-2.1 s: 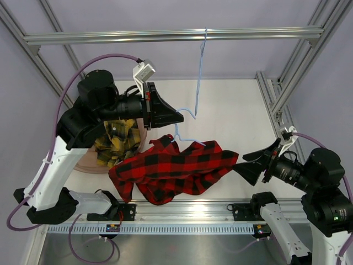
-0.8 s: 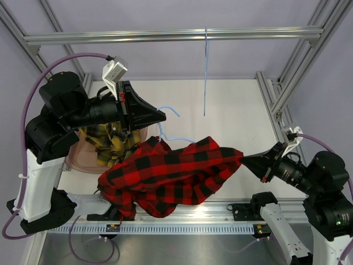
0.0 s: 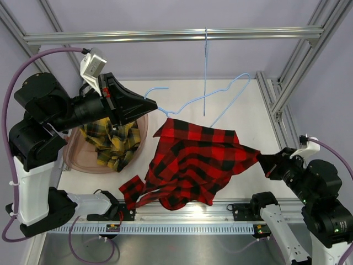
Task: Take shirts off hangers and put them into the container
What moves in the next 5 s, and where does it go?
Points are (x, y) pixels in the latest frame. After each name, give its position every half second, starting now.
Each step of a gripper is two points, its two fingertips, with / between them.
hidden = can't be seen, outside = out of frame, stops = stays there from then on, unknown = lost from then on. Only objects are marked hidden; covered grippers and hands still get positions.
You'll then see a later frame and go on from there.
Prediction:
red and black plaid shirt: (190, 162) (178, 190) (179, 198) stops
light blue wire hanger: (194, 119) (201, 128) (208, 138) (248, 102) (245, 108) (243, 109) (240, 107) (235, 109) (219, 128) (219, 163) (220, 166)
robot's left gripper: (155, 103)/(155, 103) (172, 105)/(172, 105) (189, 113)/(190, 113) (232, 80)/(232, 80) (233, 88)/(233, 88) (232, 87)/(232, 87) (224, 81)/(224, 82) (222, 83)/(223, 84) (198, 77)/(222, 82) (150, 81)/(173, 88) (185, 141)/(189, 143)
robot's right gripper: (259, 155)/(259, 155) (239, 150)/(245, 147) (233, 130)/(238, 126) (237, 122)/(244, 119) (235, 121)/(242, 120) (227, 123)/(232, 122) (227, 128)/(227, 128) (225, 129)/(225, 129) (225, 129)/(225, 129) (226, 129)/(226, 129) (226, 139)/(230, 140)

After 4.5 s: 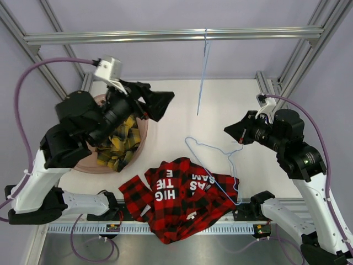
light blue wire hanger: (220, 166) (220, 166) (220, 166) (220, 166) (218, 165) (214, 151) (219, 145) (218, 146) (209, 152) (202, 149) (198, 141)
robot's left gripper: (152, 85)/(175, 93) (187, 143)/(188, 144) (190, 145)/(191, 145) (183, 143)/(185, 144) (173, 143)/(175, 145) (174, 143)/(177, 145) (179, 144)/(186, 147) (182, 143)/(196, 149) (173, 141)/(186, 146) (181, 139)/(182, 140) (182, 133)/(182, 133)
robot's right gripper: (226, 129)/(226, 129) (227, 140)/(230, 141) (228, 157)/(233, 159) (228, 159)/(235, 163) (229, 164)/(233, 166) (228, 156)/(228, 156) (236, 134)/(236, 134) (231, 148)/(231, 148) (226, 153)/(226, 153) (221, 155)/(221, 155) (218, 153)/(218, 153)

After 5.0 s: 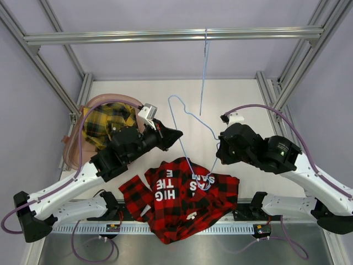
light blue wire hanger: (198, 141) (199, 142) (199, 143) (197, 142) (195, 139) (200, 136) (200, 138) (200, 140) (197, 137) (190, 130) (187, 126)
robot's left gripper: (182, 133)/(182, 133) (183, 133)/(183, 133) (185, 132)/(186, 133) (184, 135)/(191, 137) (159, 140)/(174, 145) (152, 130)/(165, 134) (174, 126)/(180, 125) (185, 121)/(189, 116) (185, 112)/(185, 112) (182, 108)/(182, 108) (174, 103)/(174, 103)
robot's right gripper: (218, 154)/(218, 154) (219, 153)/(219, 153) (215, 160)/(215, 159) (215, 155)/(215, 155) (215, 147)/(215, 147) (216, 145)/(216, 145) (215, 146)/(215, 146) (215, 148)/(215, 148) (215, 149)/(215, 149) (216, 153)/(226, 144) (219, 165)/(230, 152)

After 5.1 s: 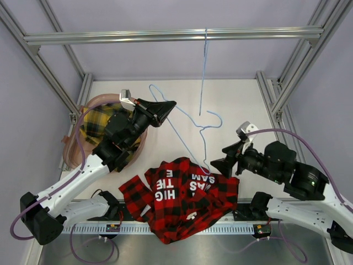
light blue wire hanger: (188, 125) (188, 121) (184, 119) (180, 116) (178, 115) (185, 110) (214, 84) (257, 73) (247, 92) (247, 97) (236, 84)
robot's left gripper: (174, 102)/(174, 102) (173, 98)/(173, 98) (167, 94)/(167, 94) (161, 91)/(161, 91) (159, 91)/(159, 91) (162, 96)/(156, 86) (118, 108)/(120, 107) (132, 132)/(149, 129) (130, 130)/(147, 128) (131, 130)/(148, 128) (136, 132)/(152, 131)
robot's right gripper: (211, 161)/(222, 149) (201, 156)/(210, 146) (204, 157)/(211, 149) (205, 156)/(210, 150) (203, 156)/(206, 152) (203, 155)/(203, 155) (212, 144)/(212, 144) (253, 128)/(253, 128) (244, 140)/(244, 140) (248, 144)/(248, 144) (245, 116)/(245, 116)

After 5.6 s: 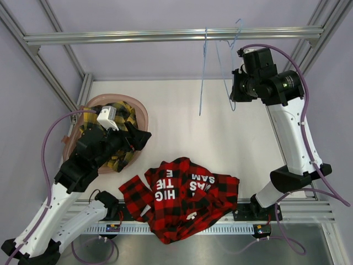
red and black plaid shirt: (179, 198) (179, 198) (179, 198) (179, 198) (179, 198) (179, 195) (175, 176) (166, 161) (145, 153) (124, 146) (115, 143)
robot's left gripper: (134, 133)/(150, 133) (134, 133)/(150, 134) (137, 135)/(153, 136) (146, 158)/(161, 160) (158, 177)/(173, 177) (164, 184)/(182, 186) (180, 183)/(181, 184) (135, 124)/(136, 124) (98, 97)/(99, 97) (96, 118)/(96, 118) (96, 139)/(97, 139)
robot's right gripper: (233, 97)/(233, 97) (230, 100)/(230, 100) (225, 104)/(235, 104) (235, 104)/(255, 104) (247, 117)/(267, 115) (242, 124)/(260, 121) (242, 126)/(260, 123) (242, 127)/(260, 123) (242, 127)/(260, 123) (241, 130)/(259, 126) (240, 132)/(257, 127)

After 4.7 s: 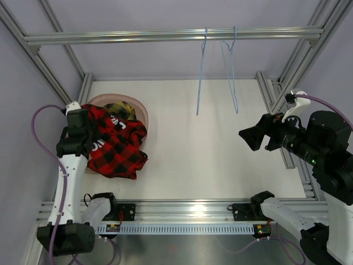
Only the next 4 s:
robot's left gripper: (94, 134)/(94, 133) (105, 137)/(106, 136) (83, 131)/(93, 123) (78, 123)/(89, 118) (126, 149)/(126, 149) (136, 159)/(136, 159) (131, 146)/(131, 146) (118, 149)/(118, 149) (89, 115)/(103, 105)
robot's right gripper: (241, 131)/(258, 126) (239, 133)/(256, 128) (238, 133)/(254, 128) (236, 131)/(253, 126) (233, 131)/(250, 126) (233, 132)/(250, 127) (235, 134)/(252, 128) (234, 133)/(252, 128) (230, 132)/(248, 127)

